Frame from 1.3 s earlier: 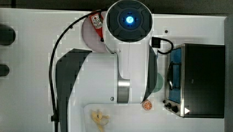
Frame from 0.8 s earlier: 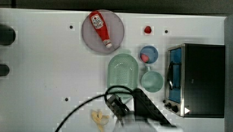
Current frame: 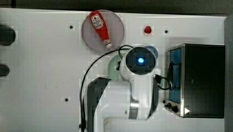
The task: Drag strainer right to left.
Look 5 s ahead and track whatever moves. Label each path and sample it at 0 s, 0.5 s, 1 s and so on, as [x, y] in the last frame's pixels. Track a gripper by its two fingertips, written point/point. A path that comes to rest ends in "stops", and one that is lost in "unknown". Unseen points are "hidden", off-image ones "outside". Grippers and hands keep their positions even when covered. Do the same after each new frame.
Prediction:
green oval strainer: [123, 76] [123, 76] [123, 76] [122, 77] [119, 77] [107, 78] [94, 78] [82, 78] [72, 80] [62, 79] [55, 79]
gripper: [133, 89]/[123, 72] [124, 89]/[118, 73] [117, 80]/[115, 65] [114, 88]/[113, 74] [109, 83]/[108, 69] [97, 87]/[96, 72] [83, 87]/[83, 72] [74, 87]/[74, 72] [62, 88]/[62, 73] [54, 85]/[54, 70] [48, 86]/[47, 71]

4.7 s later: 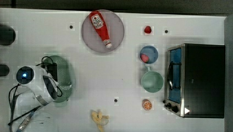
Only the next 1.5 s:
green oval strainer: [58, 79] [54, 79] [52, 80] [51, 80]
gripper: [52, 86]/[52, 71] [47, 87]/[46, 73] [44, 88]/[43, 73] [52, 86]/[50, 71]

